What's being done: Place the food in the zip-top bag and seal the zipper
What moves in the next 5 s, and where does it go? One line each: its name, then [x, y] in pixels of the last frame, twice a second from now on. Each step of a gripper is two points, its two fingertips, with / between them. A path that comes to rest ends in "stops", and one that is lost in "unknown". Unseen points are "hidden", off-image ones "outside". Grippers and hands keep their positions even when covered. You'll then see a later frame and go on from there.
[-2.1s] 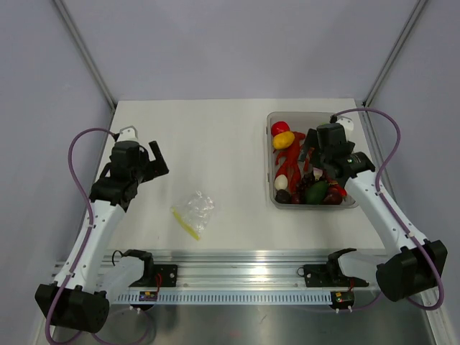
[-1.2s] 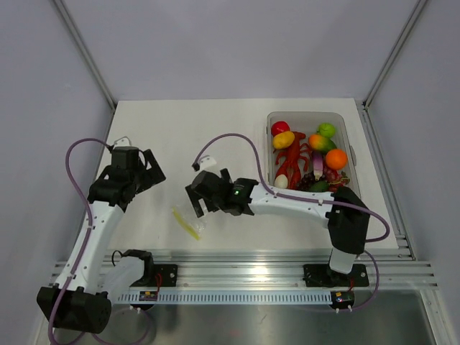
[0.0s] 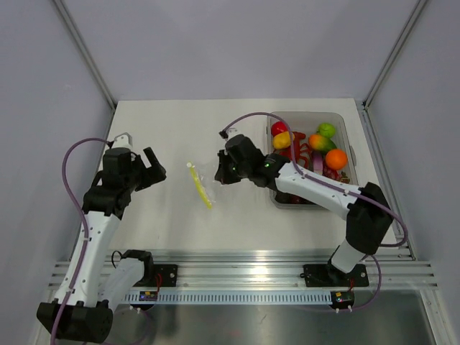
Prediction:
clear zip-top bag with yellow zipper: [207, 183] [208, 182] [205, 177] [204, 175] [203, 176] [204, 176] [209, 173] stops
robot's left gripper: [142, 178]/[164, 170] [178, 172]/[190, 171] [183, 179]/[192, 180] [187, 179]/[194, 181] [194, 181]/[198, 182] [196, 178]/[196, 178] [203, 174]/[203, 174] [206, 173]/[206, 173] [206, 173]/[206, 173] [207, 176]/[207, 176] [206, 177]/[206, 177]
robot's right gripper: [216, 179]/[216, 179] [214, 179]/[214, 179] [211, 176]/[211, 176] [210, 175]/[210, 175] [209, 175]/[209, 175] [212, 178]/[220, 179] [214, 170]/[229, 168] [205, 176]/[217, 173] [205, 172]/[217, 170] stops

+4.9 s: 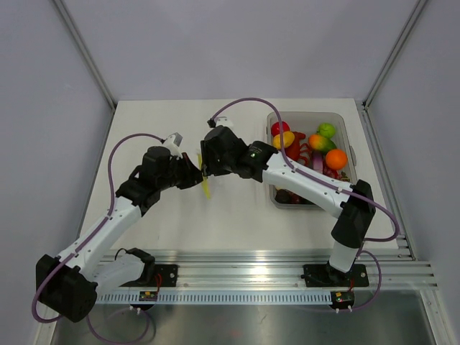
clear zip-top bag with yellow zipper: [211, 175] [211, 177] [211, 180] [213, 184] [232, 180] [236, 181] [239, 182] [241, 182] [240, 182] [242, 179] [244, 177]
robot's left gripper: [207, 176]/[207, 176] [206, 178]/[206, 178] [207, 179]/[207, 179] [206, 182]/[206, 182] [224, 182]/[224, 182] [226, 178]/[229, 178] [225, 181]/[234, 182] [227, 179]/[237, 180] [235, 185]/[235, 185] [234, 181]/[234, 181] [243, 180]/[243, 180]
robot's right gripper: [203, 169]/[216, 167] [200, 170]/[214, 167] [207, 174]/[214, 173] [225, 183]/[225, 183] [239, 177]/[239, 177] [241, 182]/[241, 182] [240, 182]/[240, 182] [240, 182]/[240, 182] [241, 182]/[241, 182] [251, 180]/[251, 180] [255, 175]/[257, 176]

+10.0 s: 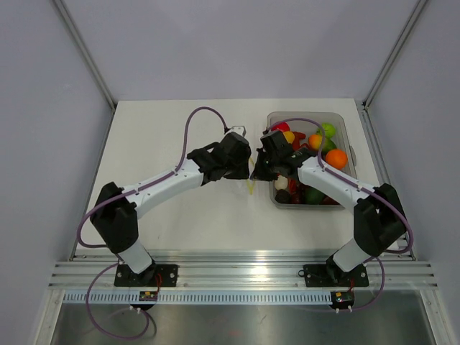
clear zip-top bag with yellow zipper: [244, 175] [244, 175] [241, 175] [246, 176] [250, 178] [247, 173] [243, 177] [246, 176] [251, 175] [258, 177] [258, 177]
white egg: [281, 183] [281, 183] [281, 183] [281, 183] [281, 183] [281, 183] [281, 183] [282, 182] [286, 176] [290, 175] [292, 179]
robot's left gripper: [240, 173]/[248, 173] [243, 174]/[243, 174] [239, 173]/[239, 173] [245, 179]/[245, 179] [245, 177]/[245, 177] [243, 172]/[243, 172] [239, 177]/[239, 177] [242, 175]/[242, 175] [248, 174]/[248, 174] [255, 175]/[255, 175] [255, 175]/[255, 175]
robot's right gripper: [252, 178]/[252, 178] [253, 177]/[253, 177] [255, 181]/[255, 181] [252, 179]/[258, 180] [263, 165]/[276, 169] [282, 178]/[298, 184] [277, 181]/[291, 186] [277, 181]/[288, 185] [281, 173]/[293, 177] [286, 172]/[298, 176] [287, 176]/[305, 181]

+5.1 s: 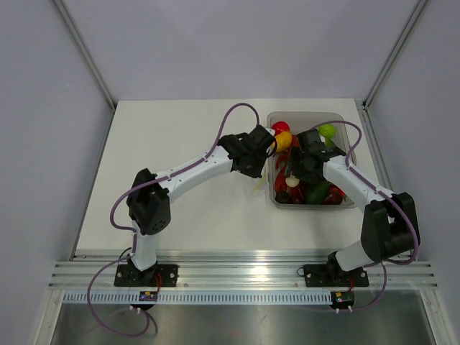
clear zip-top bag with yellow zipper: [258, 177] [257, 179] [259, 178] [261, 178] [259, 176] [257, 175] [261, 172] [266, 168] [269, 167] stops
white egg: [293, 180] [290, 180] [287, 174] [282, 166] [277, 170] [273, 175] [276, 174] [281, 172] stops
robot's left gripper: [255, 175]/[255, 175] [254, 178]/[254, 178] [257, 176]/[257, 176] [263, 176]/[263, 176] [261, 176]/[261, 176] [263, 174]/[263, 174] [277, 170]/[277, 170] [282, 166]/[282, 166] stops
robot's right gripper: [287, 176]/[304, 181] [286, 176]/[297, 180] [286, 167]/[297, 170] [279, 162]/[289, 166] [267, 168]/[276, 172] [267, 172]/[276, 177] [271, 173]/[281, 177] [277, 167]/[287, 172] [278, 168]/[287, 173] [281, 169]/[290, 174] [282, 167]/[291, 172]

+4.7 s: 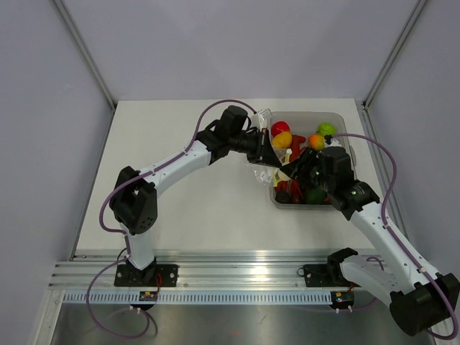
clear zip-top bag with yellow zipper: [271, 168] [270, 169] [265, 175] [263, 178] [264, 178] [263, 177] [262, 177] [260, 176] [259, 175] [263, 174] [263, 176]
white egg: [284, 174] [283, 174] [279, 172] [276, 169] [275, 167] [275, 169] [275, 170] [274, 175] [276, 182] [286, 178] [284, 181]
robot's left gripper: [281, 166]/[281, 166] [283, 165]/[283, 165] [273, 173]/[273, 173] [272, 181]/[272, 181] [274, 176]/[274, 176] [273, 177]/[273, 177] [272, 175]/[272, 175] [273, 168]/[273, 168] [275, 165]/[275, 165] [272, 170]/[272, 170] [265, 174]/[265, 174]
robot's right gripper: [282, 168]/[291, 173] [283, 167]/[291, 172] [278, 170]/[285, 176] [272, 163]/[279, 169] [273, 164]/[280, 169] [275, 168]/[281, 174] [274, 166]/[280, 172] [274, 176]/[280, 182] [273, 181]/[280, 187] [285, 173]/[294, 178] [284, 179]/[302, 187]

